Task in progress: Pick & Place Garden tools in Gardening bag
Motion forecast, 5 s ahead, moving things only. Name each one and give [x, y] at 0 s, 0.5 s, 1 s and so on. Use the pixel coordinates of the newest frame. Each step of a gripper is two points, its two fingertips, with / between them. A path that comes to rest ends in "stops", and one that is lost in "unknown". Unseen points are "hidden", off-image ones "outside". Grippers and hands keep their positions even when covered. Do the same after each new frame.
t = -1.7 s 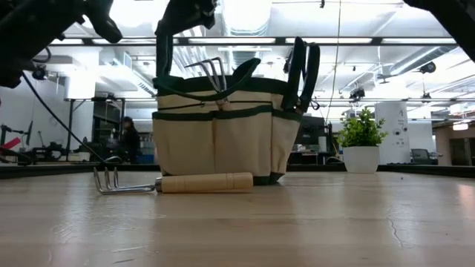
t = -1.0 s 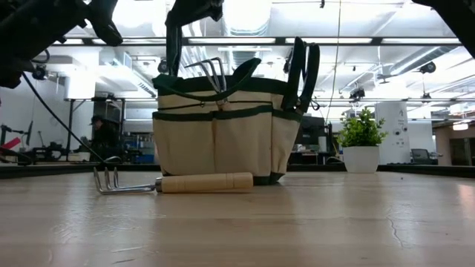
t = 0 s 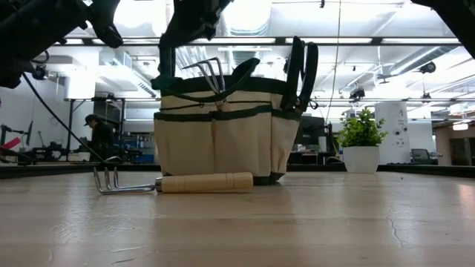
wooden-handled hand rake: [175, 182] [175, 182] [175, 182] [175, 182] [175, 182] [175, 182] [173, 182] [163, 170] [152, 112] [140, 53] [134, 56]
green-handled pruning shears: [168, 89] [174, 109] [175, 119] [174, 122] [174, 122] [174, 122] [174, 122] [174, 122] hidden hidden [178, 124]
robot's left gripper: outside outside outside outside [133, 21]/outside [103, 123]/[72, 124] [119, 162]/[93, 178] [113, 180]/[104, 186] [101, 146]/[101, 146] outside outside
robot's right gripper: [162, 46]/[163, 47] [168, 71]/[169, 72] [161, 57]/[165, 61] outside/[162, 7] outside/[215, 1] outside/[215, 8] [212, 41]/[212, 49] [206, 39]/[206, 46] [207, 40]/[207, 45] outside/[155, 5] outside/[155, 2]

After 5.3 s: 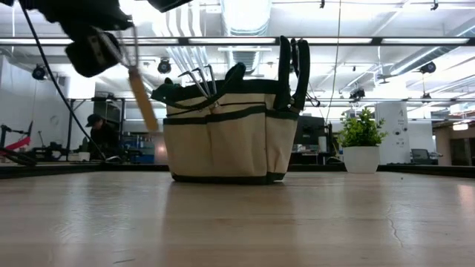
wooden-handled hand rake: [137, 80] [167, 67] [167, 75] [168, 84] [171, 96] [175, 113] [178, 119] [180, 125] stops
robot's left gripper: [124, 24]/[124, 23] [162, 14]/[162, 12] [163, 33]/[163, 32] [162, 36]/[162, 34] [169, 50]/[169, 49] [174, 67]/[174, 65] [176, 70]/[178, 52] [171, 9]/outside outside [121, 5]/[120, 4] [105, 18]/[104, 18]
robot's right gripper: [155, 4]/[159, 7] [156, 5]/[159, 7] [156, 6]/[159, 9] [158, 20]/[161, 21] [159, 26]/[162, 26] [159, 26]/[161, 27] [159, 26]/[161, 26] [176, 34]/[177, 34] outside outside [322, 34]/[322, 34]

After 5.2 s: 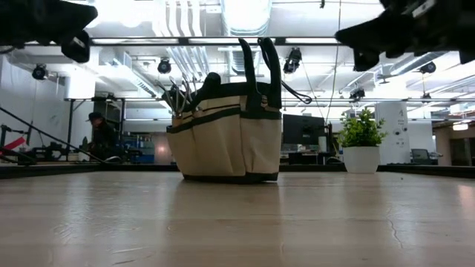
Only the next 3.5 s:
robot's left gripper: [100, 19]/[99, 18] [98, 12]/[97, 11] [101, 30]/[100, 29] stops
robot's right gripper: [332, 37]/[332, 37] [363, 26]/[363, 26] [376, 38]/[376, 38] [375, 43]/[375, 43] stops

